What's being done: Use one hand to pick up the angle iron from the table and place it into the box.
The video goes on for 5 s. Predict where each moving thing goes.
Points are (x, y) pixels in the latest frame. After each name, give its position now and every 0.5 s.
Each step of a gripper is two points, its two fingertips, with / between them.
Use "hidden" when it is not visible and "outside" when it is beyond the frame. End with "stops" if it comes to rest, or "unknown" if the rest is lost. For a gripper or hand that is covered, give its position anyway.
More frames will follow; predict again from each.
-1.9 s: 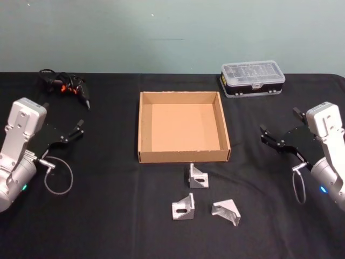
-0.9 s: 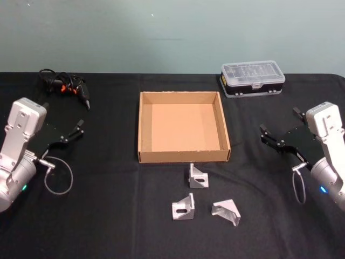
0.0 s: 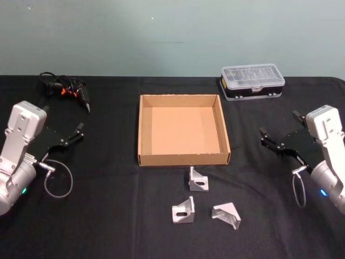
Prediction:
robot's right gripper: (263, 129)/(294, 112) (263, 129)/(294, 113) (267, 125)/(299, 107) (261, 145)/(289, 124) (260, 181)/(282, 158) (243, 214)/(263, 191) (234, 225)/(254, 200) (226, 228)/(246, 203) (224, 228)/(242, 205) (227, 223)/(236, 211) (230, 220)/(232, 217)

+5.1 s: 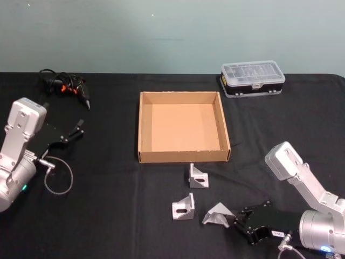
silver angle iron bracket: (219, 215) (226, 183) (225, 135) (214, 125) (208, 127) (203, 136) (204, 137) (204, 139) stops
robot's right gripper: (230, 220)/(232, 217) (238, 189)/(240, 186) (236, 139)/(238, 136) (224, 121)/(227, 119) (212, 130)/(215, 128) (211, 137)/(213, 134) (209, 134)/(219, 123) (202, 129)/(224, 108) (202, 153)/(225, 128) (198, 185)/(220, 161) (191, 215)/(213, 191)

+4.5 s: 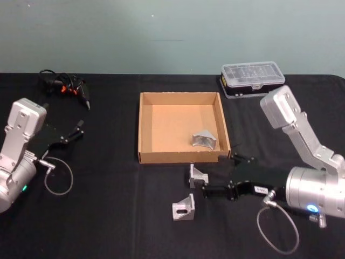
silver angle iron bracket: (184, 210) (184, 210) (184, 210) (184, 210) (184, 210) (184, 210) (182, 211) (181, 206) (185, 189) (183, 157) (179, 129)
robot's right gripper: (198, 185)/(220, 161) (191, 215)/(213, 191) (183, 214)/(207, 193) (182, 216)/(206, 195) (180, 216)/(204, 196) (181, 213)/(199, 197) (186, 211)/(194, 203) (189, 210)/(191, 208) (192, 194)/(195, 192) (209, 135)/(212, 133) (184, 126)/(187, 124)

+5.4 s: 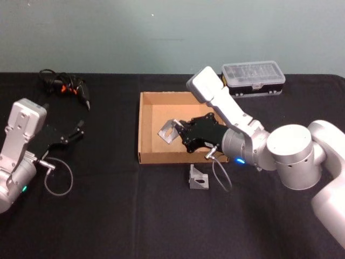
robot's right gripper: (179, 128)/(181, 126) (179, 127)/(181, 125) (181, 131)/(183, 128) (175, 132)/(187, 120) (179, 132)/(203, 109) (195, 148)/(222, 123) (199, 181)/(224, 157) (187, 184)/(212, 163) (181, 184)/(207, 164) (178, 184)/(204, 165) (181, 185)/(202, 169)

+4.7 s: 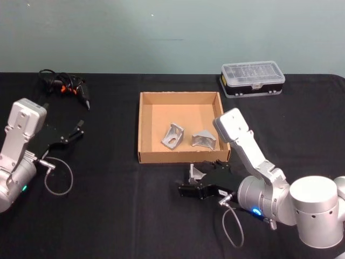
silver angle iron bracket: (198, 179) (198, 179) (196, 180) (196, 179) (201, 161) (204, 134) (206, 106) (205, 100) (201, 108) (199, 115) (201, 118)
robot's right gripper: (179, 185)/(204, 165) (182, 185)/(200, 171) (189, 181)/(194, 177) (191, 181)/(194, 178) (197, 165)/(200, 162) (215, 121)/(219, 118) (209, 100)/(212, 98) (199, 100)/(202, 98) (195, 109)/(198, 107) (193, 115)/(196, 112) (194, 119)/(199, 116)

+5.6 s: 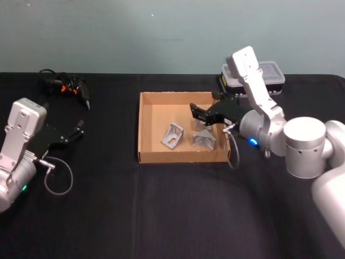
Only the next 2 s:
robot's right gripper: (193, 108)/(212, 97) (211, 99)/(241, 81) (235, 109)/(267, 90) (242, 113)/(275, 95) (241, 112)/(273, 94)

